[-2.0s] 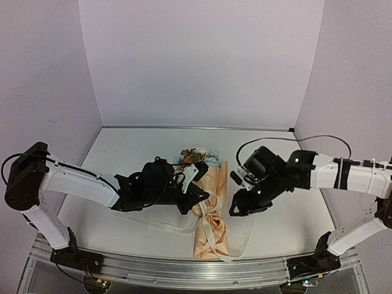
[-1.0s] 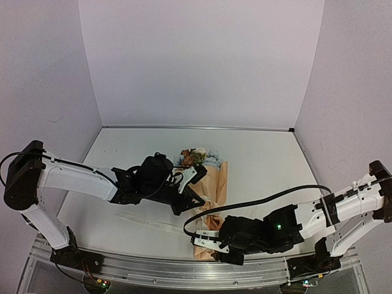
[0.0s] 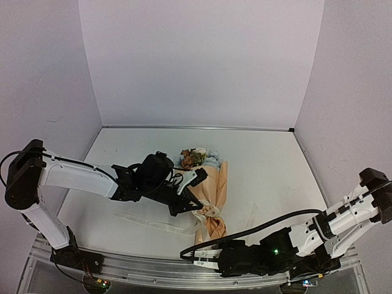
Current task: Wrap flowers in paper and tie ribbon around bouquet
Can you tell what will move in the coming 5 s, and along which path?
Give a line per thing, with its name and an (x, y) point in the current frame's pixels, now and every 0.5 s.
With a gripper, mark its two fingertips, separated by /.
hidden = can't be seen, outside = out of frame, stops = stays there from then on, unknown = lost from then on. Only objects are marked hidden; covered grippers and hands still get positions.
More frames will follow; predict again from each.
flower bouquet in peach paper: (206, 201) (206, 201) (206, 201) (206, 201) (205, 201) (205, 201) (205, 200) (204, 198) (202, 197) stops
cream printed ribbon: (200, 226) (199, 225) (198, 223) (197, 222) (197, 220) (196, 219) (195, 219) (194, 218) (192, 218) stops
left gripper: (203, 206)/(202, 208) (202, 204)/(200, 207) (200, 203)/(199, 205) (198, 201)/(197, 203) (198, 200)/(197, 203) (198, 200)/(197, 203) (196, 205)/(195, 207) (192, 198)/(190, 201) (187, 191)/(186, 194) (190, 192)/(188, 195) (195, 197)/(193, 200)
right gripper: (215, 267)/(217, 271) (216, 254)/(218, 257) (217, 241)/(219, 244) (218, 227)/(220, 230) (214, 216)/(215, 219) (208, 215)/(209, 219) (211, 212)/(212, 215) (208, 211)/(210, 214) (206, 210)/(208, 213) stops

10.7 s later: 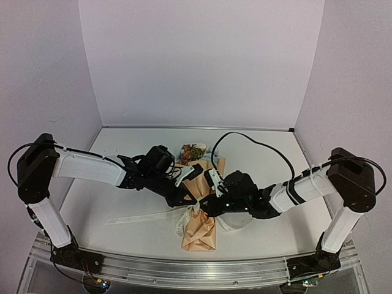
flower bouquet in peach paper: (200, 194) (196, 192) (193, 189) (190, 187) (190, 187) (189, 187) (189, 187) (190, 186) stops
cream printed ribbon: (187, 217) (184, 215) (182, 213) (180, 210) (179, 209) (177, 208) (177, 209) (178, 209) (179, 209) stops
left gripper: (197, 202)/(195, 204) (195, 200)/(193, 203) (194, 198)/(191, 201) (192, 194)/(189, 198) (185, 185)/(182, 189) (171, 180)/(169, 183) (170, 189)/(168, 191) (172, 190)/(171, 193) (174, 190)/(172, 192) (179, 188)/(176, 191) (182, 187)/(180, 190)
right gripper: (199, 202)/(200, 208) (195, 198)/(197, 205) (191, 194)/(193, 201) (187, 191)/(189, 198) (184, 192)/(185, 196) (180, 191)/(182, 195) (177, 192)/(179, 195) (179, 194)/(181, 197) (181, 193)/(182, 196) stops

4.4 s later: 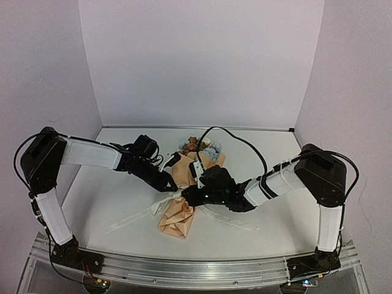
left gripper: (178, 189)/(176, 191) (182, 187)/(180, 189) (182, 191)/(180, 194) (183, 196)/(181, 198) (183, 201)/(181, 203) stops

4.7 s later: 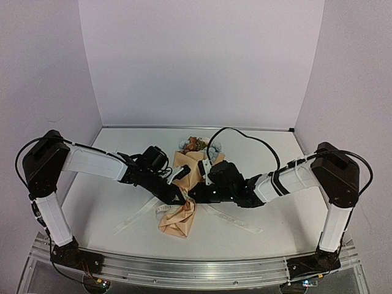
left gripper: (186, 202)/(184, 205) (185, 198)/(183, 202) (184, 187)/(182, 190) (185, 189)/(183, 192) (187, 190)/(185, 193) (187, 192)/(185, 194) (185, 192)/(183, 194) (185, 189)/(183, 192) (183, 192)/(180, 194) (180, 194)/(177, 197) (183, 201)/(180, 204)
right gripper: (187, 193)/(189, 196) (189, 194)/(190, 197) (188, 194)/(189, 197) (188, 195)/(190, 198) (189, 195)/(190, 198) (189, 196)/(191, 199) (191, 196)/(192, 199) (192, 198)/(194, 201) (190, 204)/(192, 208) (188, 211)/(190, 214) (195, 221)/(196, 224)

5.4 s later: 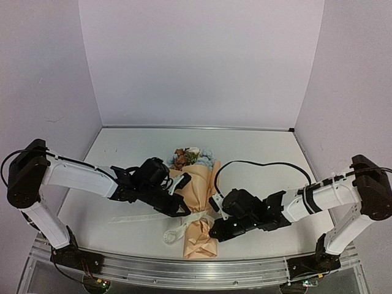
flower bouquet in peach paper: (197, 199) (206, 203) (209, 204) stops
cream printed ribbon: (186, 223) (195, 225) (200, 225) (205, 225) (205, 226) (205, 226) (205, 227) (205, 228) (205, 229) stops
left gripper: (191, 213)/(188, 215) (201, 211)/(199, 214) (208, 208)/(206, 211) (213, 204)/(212, 207) (214, 204)/(212, 206) (214, 206)/(212, 209) (214, 208)/(212, 211) (215, 212)/(213, 215) (215, 218)/(213, 222) (214, 221)/(211, 225) (214, 221)/(211, 225)
right gripper: (209, 233)/(211, 236) (213, 243)/(215, 246) (224, 239)/(226, 242) (234, 236)/(236, 239) (225, 239)/(227, 242) (215, 235)/(218, 238) (212, 232)/(216, 236) (214, 230)/(219, 237) (224, 243)/(226, 248) (226, 257)/(229, 260) (224, 259)/(228, 262)

